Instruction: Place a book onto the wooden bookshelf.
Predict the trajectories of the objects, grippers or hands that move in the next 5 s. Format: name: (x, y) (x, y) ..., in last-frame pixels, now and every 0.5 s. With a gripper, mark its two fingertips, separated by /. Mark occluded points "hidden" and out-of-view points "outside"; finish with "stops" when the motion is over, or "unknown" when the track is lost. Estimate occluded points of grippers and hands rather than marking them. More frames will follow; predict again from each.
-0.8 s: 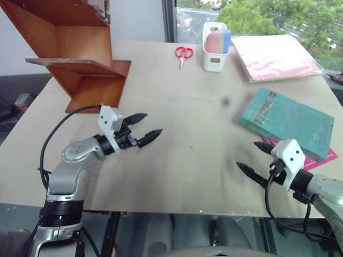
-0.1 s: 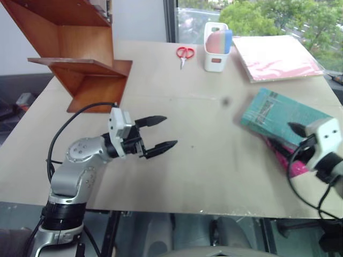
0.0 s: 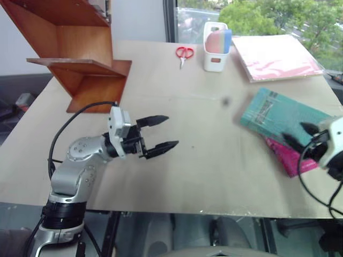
teal book: (287, 123) (287, 123) (286, 123) (283, 122) (280, 122) (280, 122) (267, 134) (265, 137) (267, 138) stops
magenta book: (295, 143) (295, 143) (293, 143) (286, 141) (280, 140) stops
left gripper: (169, 117)/(179, 142) (179, 121)/(186, 147) (186, 124)/(191, 151) (188, 125)/(192, 153) (187, 124)/(192, 153) (187, 123)/(193, 150) (184, 124)/(190, 150) (196, 127)/(199, 145) (212, 129)/(212, 140) (231, 132)/(227, 137) (247, 131)/(242, 137)
right gripper: (300, 123)/(282, 133) outside outside (306, 140)/(304, 147) outside (289, 114)/(288, 122) (279, 130)/(277, 137) (279, 137)/(270, 148) (282, 141)/(265, 158) (288, 143)/(263, 164) (300, 144)/(271, 164)

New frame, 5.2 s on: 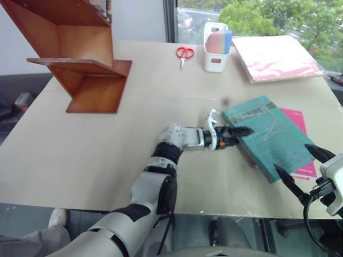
teal book: (269, 138) (259, 127) (245, 112) (203, 94) (182, 40) (161, 32) (79, 33) (65, 54) (62, 55) stops
left gripper: (254, 131)/(248, 137) (241, 120)/(237, 126) (225, 108)/(222, 114) (189, 95)/(187, 101) (160, 44)/(165, 50) (140, 21)/(144, 33) (65, 14)/(66, 33) (70, 43)/(71, 60) (70, 46)/(71, 63) (56, 33)/(62, 72) (157, 50)/(180, 80)
right gripper: (304, 145)/(274, 164) (298, 139)/(268, 158) (289, 130)/(261, 150) (270, 109)/(247, 129) (257, 99)/(237, 119) (249, 90)/(230, 110) (235, 74)/(219, 100) (203, 60)/(187, 88) (200, 56)/(185, 85) (198, 54)/(183, 85) (213, 86)/(199, 110)

